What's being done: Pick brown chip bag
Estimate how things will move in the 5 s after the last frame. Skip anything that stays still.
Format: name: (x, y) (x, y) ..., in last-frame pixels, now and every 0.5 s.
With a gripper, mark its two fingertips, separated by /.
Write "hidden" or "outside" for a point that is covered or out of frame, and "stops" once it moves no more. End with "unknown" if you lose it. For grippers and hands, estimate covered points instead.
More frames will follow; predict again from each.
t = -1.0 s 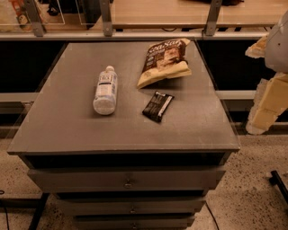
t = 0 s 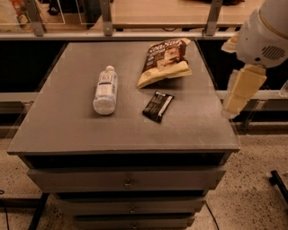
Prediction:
brown chip bag: (165, 62) (165, 62) (165, 62) (165, 62) (165, 62) (165, 63) (164, 63) (164, 63) (164, 62) (160, 59) (157, 51)
robot gripper: (228, 115)/(223, 48) (201, 100)/(204, 43) (175, 88)/(187, 41) (169, 82)/(182, 43) (164, 76)/(177, 45) (160, 73)/(174, 48) (161, 76)/(173, 51) (161, 79)/(173, 55) (162, 80)/(170, 63) (164, 68)/(167, 62) (165, 49)/(167, 46)

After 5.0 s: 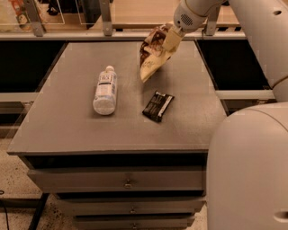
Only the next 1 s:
brown chip bag: (157, 51) (161, 42) (162, 33)
robot gripper: (165, 49)/(167, 46) (169, 37)/(171, 34) (171, 26)/(174, 24)

